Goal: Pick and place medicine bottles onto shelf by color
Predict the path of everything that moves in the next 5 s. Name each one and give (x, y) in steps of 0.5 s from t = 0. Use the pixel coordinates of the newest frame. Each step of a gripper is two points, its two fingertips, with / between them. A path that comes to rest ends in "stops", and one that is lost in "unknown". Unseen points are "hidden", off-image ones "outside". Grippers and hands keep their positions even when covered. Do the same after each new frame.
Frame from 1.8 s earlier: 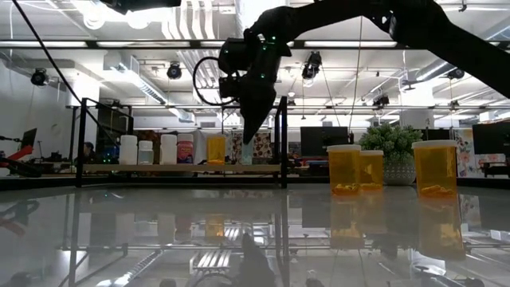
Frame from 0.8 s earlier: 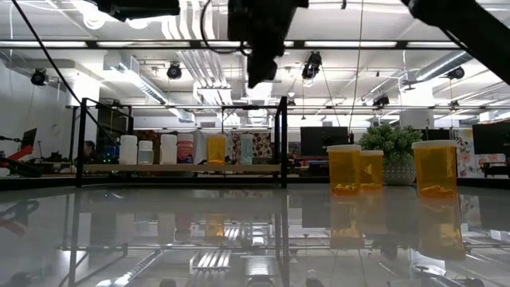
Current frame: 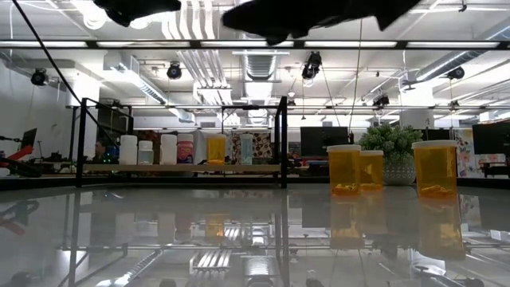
amber pill bottle with white cap: (344, 170) (344, 170) (344, 170) (344, 170) (344, 167) (343, 158) (342, 150) (299, 87) (250, 95) (247, 129) (248, 142)
robot's left gripper: (177, 3)/outside outside (274, 16)/outside (323, 98)/(351, 87) (330, 138)/(359, 135) (331, 142)/(360, 141) (331, 148)/(349, 149) (293, 61)/(301, 61) (232, 83)/(242, 83) (242, 118)/(252, 118) (245, 135)/(255, 137)
robot's right gripper: (228, 16)/(226, 18) outside outside (401, 20)/(395, 23) (403, 38)/(397, 41) (403, 39)/(397, 42) (403, 40)/(397, 43) (401, 40)/(396, 43) (393, 34)/(388, 37) (382, 50)/(377, 53) (382, 50)/(377, 52)

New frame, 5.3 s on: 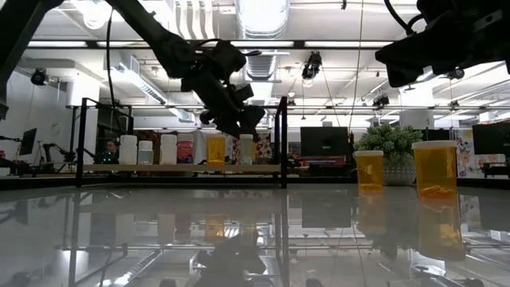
robot's left gripper: (243, 136)/(253, 138) (244, 138)/(254, 140) (244, 139)/(256, 140) (243, 99)/(256, 97) (251, 29)/(259, 14) outside outside outside outside stops
robot's right gripper: (382, 49)/(377, 52) (382, 49)/(377, 52) (382, 49)/(377, 52) (382, 49)/(377, 52) (382, 51)/(377, 55) (389, 52)/(372, 66) (376, 100)/(360, 105) (358, 83)/(346, 87) (348, 18)/(339, 30) (341, 22)/(337, 28) (334, 43)/(333, 46)

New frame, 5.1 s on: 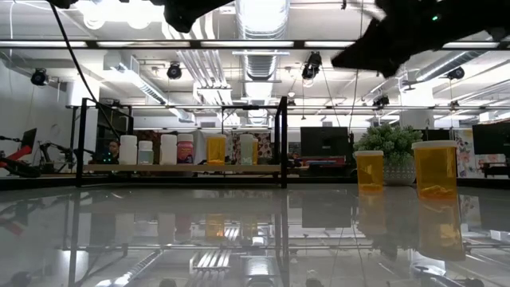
amber pill bottle with white cap: (370, 171) (370, 171) (370, 171) (369, 171) (366, 159) (334, 102) (267, 74) (212, 99) (205, 133) (212, 140) (218, 147)
robot's left gripper: outside outside outside (227, 6)/outside (223, 12)/outside (192, 9)/outside outside outside stops
robot's right gripper: (331, 59)/(332, 62) (354, 107)/(366, 111) (352, 148)/(371, 149) (350, 152)/(367, 153) (353, 160)/(366, 161) (340, 92)/(342, 104) (249, 45)/(252, 56) (199, 86)/(207, 90) (201, 127)/(211, 128) (207, 130)/(215, 129) (206, 133)/(215, 134)

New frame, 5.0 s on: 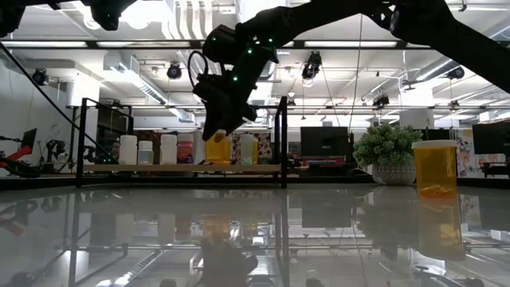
amber pill bottle with white cap: (435, 169) (435, 169) (435, 169) (435, 169) (435, 169) (435, 169) (435, 169) (432, 169) (414, 150) (350, 134) (272, 142)
robot's right gripper: (206, 133)/(215, 134) (206, 134)/(218, 135) (217, 103)/(227, 107) (265, 18)/(262, 31) (377, 47)/(365, 63) (450, 103)/(420, 114) (441, 140)/(417, 141) (441, 161)/(422, 159) (434, 158)/(421, 157) (353, 115)/(345, 116) (270, 130)/(266, 131)

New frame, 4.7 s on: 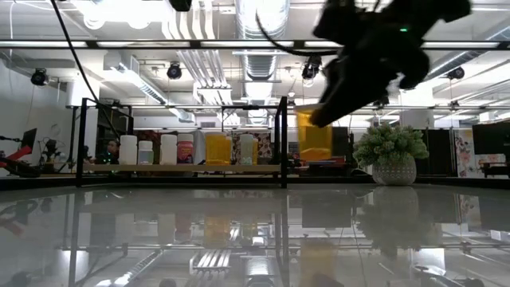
amber pill bottle with white cap: (314, 132) (245, 148) (210, 160) (204, 167) (204, 170) (204, 170) (204, 170) (204, 170) (204, 160) (201, 111) (190, 76)
robot's left gripper: outside outside outside outside (215, 0)/outside (208, 91)/(212, 85) (205, 126)/(208, 120) (202, 145)/(202, 144) (201, 151)/(200, 152) (200, 90)/(200, 86) (184, 72)/(191, 71)
robot's right gripper: (316, 125)/(311, 123) (246, 140)/(244, 140) (202, 147)/(207, 149) (206, 162)/(213, 161) (288, 98)/(282, 106) (323, 54)/(313, 70) (328, 66)/(319, 81) stops

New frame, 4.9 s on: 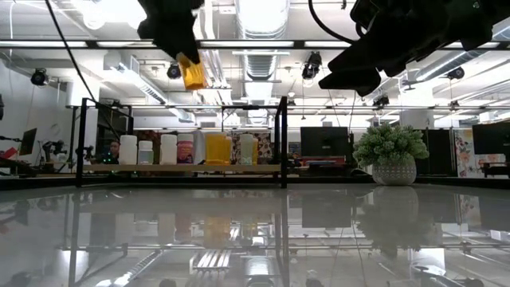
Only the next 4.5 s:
amber pill bottle with white cap: (190, 70) (190, 98) (190, 125) (185, 141) (185, 147) stops
robot's left gripper: (187, 65)/(194, 62) (179, 103)/(188, 104) (184, 122)/(194, 124) (178, 133)/(187, 136) (179, 136)/(190, 139) (179, 138)/(189, 141) (180, 130)/(194, 134) (190, 102)/(199, 102) (195, 119)/(195, 119) (183, 133)/(183, 133)

